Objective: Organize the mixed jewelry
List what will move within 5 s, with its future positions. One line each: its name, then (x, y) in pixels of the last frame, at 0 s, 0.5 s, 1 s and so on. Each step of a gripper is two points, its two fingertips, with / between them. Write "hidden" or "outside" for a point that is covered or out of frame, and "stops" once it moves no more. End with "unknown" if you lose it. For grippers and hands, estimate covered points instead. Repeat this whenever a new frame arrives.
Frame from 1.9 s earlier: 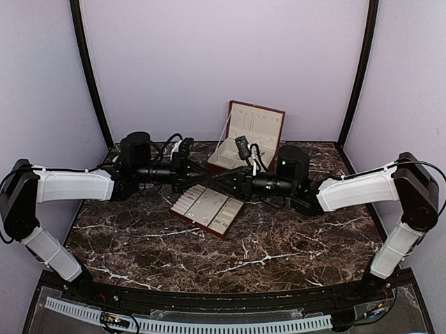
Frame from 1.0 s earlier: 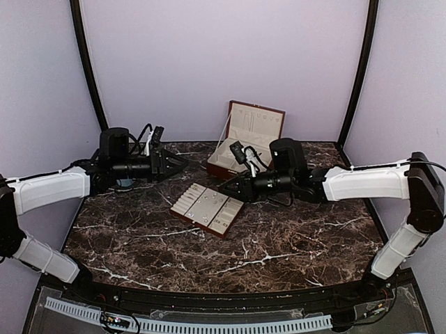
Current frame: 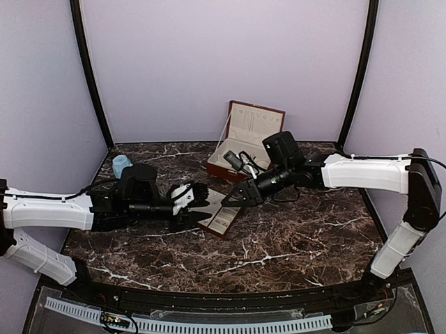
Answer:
small silver earring: (222, 205) (222, 207) (222, 207) (222, 207) (223, 206) (223, 204) (224, 201) (220, 198) (212, 195) stops
robot's left gripper: (208, 204)/(210, 215) (215, 200)/(218, 211) (218, 202)/(220, 210) (220, 201)/(222, 208) (221, 202)/(223, 209) (222, 206)/(223, 208) (223, 205)/(223, 206) (217, 197)/(217, 197) (210, 194)/(210, 195) stops
robot's right gripper: (223, 204)/(224, 203) (224, 206)/(225, 205) (224, 207)/(225, 206) (224, 207)/(225, 207) (224, 208)/(225, 207) (224, 208)/(225, 208) (223, 206)/(226, 203) (228, 184)/(232, 184) (214, 187)/(218, 187) (210, 188)/(213, 188) (210, 193)/(211, 193)

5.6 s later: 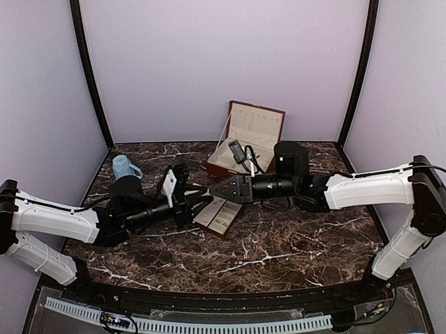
small silver earring: (210, 191) (211, 195) (213, 200) (210, 210) (209, 214) stops
robot's left gripper: (207, 190)/(213, 199) (180, 178)/(194, 194) (150, 149)/(166, 152) (140, 156)/(155, 155) stops
robot's right gripper: (210, 192)/(211, 192) (218, 186)/(219, 185) (215, 198)/(216, 197) (210, 211)/(212, 209) (210, 217)/(211, 215) (208, 217)/(210, 215) (209, 218)/(211, 217) (209, 219)/(211, 217) (209, 220)/(210, 218) (209, 221)/(211, 217) (207, 224)/(212, 216)

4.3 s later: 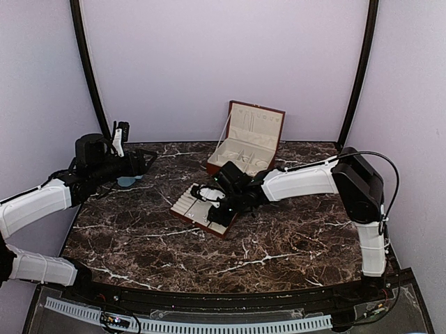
small silver earring: (100, 264) (100, 264) (100, 264) (100, 264) (100, 264) (100, 264) (100, 264) (102, 260) (112, 248) (121, 236) (164, 211)
robot's left gripper: (142, 156)/(156, 155) (142, 156)/(156, 155) (142, 156)/(156, 155) (141, 157)/(156, 155) (131, 171)/(144, 168) (107, 236)/(120, 227) (102, 261)/(109, 254) (108, 262)/(111, 258) (111, 260)/(111, 260) (121, 234)/(122, 234) (165, 204)/(165, 204)
robot's right gripper: (209, 220)/(210, 218) (207, 224)/(211, 217) (209, 216)/(216, 207) (209, 202)/(215, 197) (234, 167)/(244, 164) (261, 174)/(271, 172) (272, 168)/(283, 167) (272, 168)/(282, 166) (271, 168)/(281, 167) (270, 168)/(281, 166) (261, 169)/(269, 170)

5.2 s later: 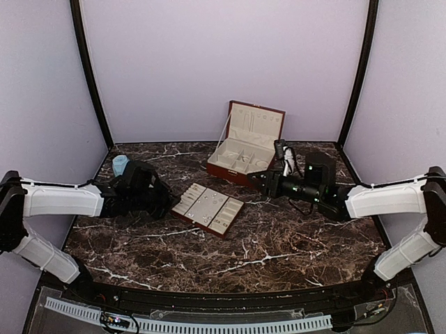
small silver earring: (180, 202) (190, 197) (192, 197) (191, 197) (191, 198) (192, 197) (192, 197) (199, 198) (211, 199) (221, 208) (224, 212)
robot's left gripper: (179, 200)/(179, 199) (189, 196)/(189, 195) (189, 196)/(189, 196) (190, 195)/(190, 194) (190, 195)/(191, 195) (191, 195)/(191, 194) (192, 195)/(192, 194) (188, 203)/(190, 193) (167, 189)/(174, 177) (195, 185)/(201, 196) (212, 207)/(214, 218)
robot's right gripper: (247, 177)/(255, 176) (212, 193)/(218, 191) (196, 199)/(200, 196) (191, 201)/(194, 199) (189, 201)/(192, 199) (190, 200)/(193, 198) (192, 199)/(194, 198) (200, 195)/(201, 194) (213, 196)/(214, 195) (223, 211)/(224, 210) (225, 212)/(226, 211)

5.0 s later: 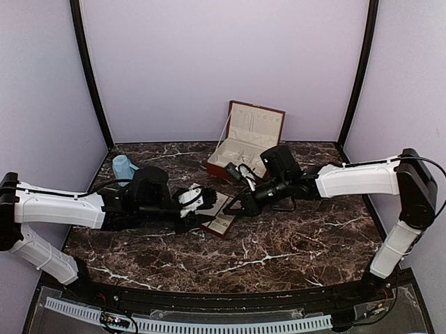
small silver earring: (224, 212) (223, 212) (222, 215) (222, 215) (220, 208) (216, 202) (214, 200) (212, 198) (211, 198) (215, 193) (225, 188)
robot's left gripper: (212, 207)/(214, 218) (217, 211)/(218, 219) (218, 206)/(219, 212) (220, 211)/(220, 212) (219, 206)/(219, 207) (213, 204)/(214, 204) (212, 200)/(212, 201) (212, 200)/(212, 200) (212, 200)/(213, 200) (207, 194)/(217, 206) (189, 180)/(205, 196)
robot's right gripper: (225, 212)/(226, 211) (223, 213)/(224, 212) (222, 216)/(223, 215) (222, 215)/(223, 214) (229, 204)/(234, 199) (225, 193)/(230, 191) (214, 196)/(218, 195) (211, 198)/(213, 198) (211, 197)/(212, 197) (213, 195)/(214, 194) (226, 188)/(228, 188)

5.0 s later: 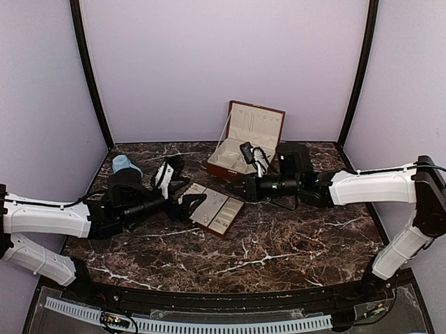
small silver earring: (225, 188) (220, 196) (210, 206) (210, 209) (210, 212) stops
robot's left gripper: (189, 180)/(205, 196) (140, 151)/(159, 155) (125, 151)/(144, 153) (125, 152)/(144, 154) (126, 152)/(145, 154) (126, 152)/(145, 154) (126, 152)/(145, 154) (126, 152)/(145, 154) (126, 152)/(145, 154) (125, 152)/(144, 154) (107, 180)/(126, 174)
robot's right gripper: (226, 188)/(228, 188) (221, 197)/(223, 196) (210, 206)/(212, 205) (211, 213)/(213, 212) (211, 213)/(212, 212) (211, 212)/(213, 210) (212, 212)/(213, 211) (211, 213)/(214, 211) (209, 213)/(215, 210) (209, 203)/(215, 200) (235, 180)/(242, 178)

